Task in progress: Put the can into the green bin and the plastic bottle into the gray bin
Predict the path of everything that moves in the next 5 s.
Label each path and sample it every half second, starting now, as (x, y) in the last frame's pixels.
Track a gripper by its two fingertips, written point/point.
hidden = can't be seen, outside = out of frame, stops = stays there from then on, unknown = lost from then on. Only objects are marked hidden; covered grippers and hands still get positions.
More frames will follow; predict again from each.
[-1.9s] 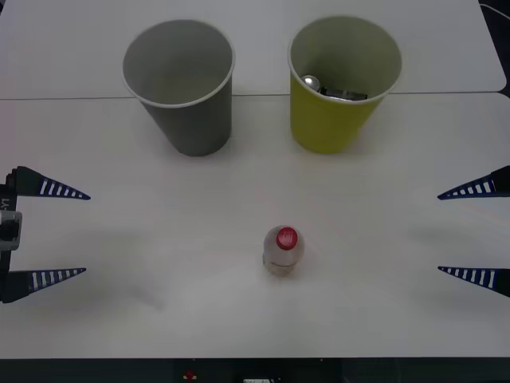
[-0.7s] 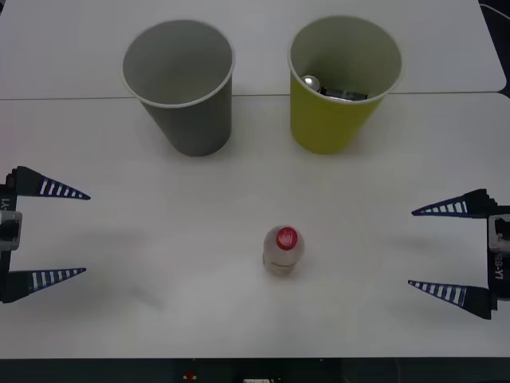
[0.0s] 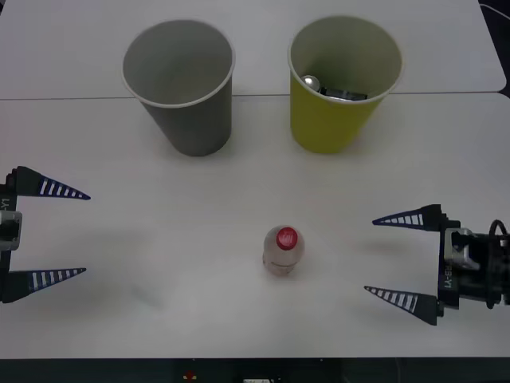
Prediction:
clear plastic bottle with red cap: (284, 251) (284, 251) (284, 251) (284, 251) (284, 251) (284, 248) (284, 244) (285, 230) (288, 211) (291, 192) (293, 156)
right gripper: (372, 223)/(364, 287) (339, 223)/(325, 282) (312, 223)/(295, 279) (289, 223)/(271, 277) (278, 225)/(261, 272) (276, 229)/(261, 266) (276, 233)/(265, 261) (276, 223)/(267, 249) (277, 205)/(268, 231) (278, 186)/(269, 213) (278, 151)/(270, 180)

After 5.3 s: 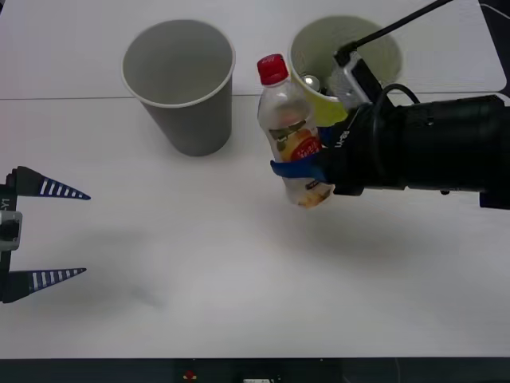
clear plastic bottle with red cap: (293, 135) (278, 87) (249, 35) (206, 17) (177, 19) (176, 41) (197, 104) (192, 98) stops
right gripper: (278, 130)/(270, 161) (265, 84)/(256, 118) (233, 29)/(225, 58) (188, 11)/(179, 31) (161, 12)/(152, 28) (157, 13)/(145, 34) (164, 0)/(138, 37) (188, 0)/(160, 34) (237, 18)/(206, 68) (278, 59)/(252, 118) (316, 104)/(300, 169)

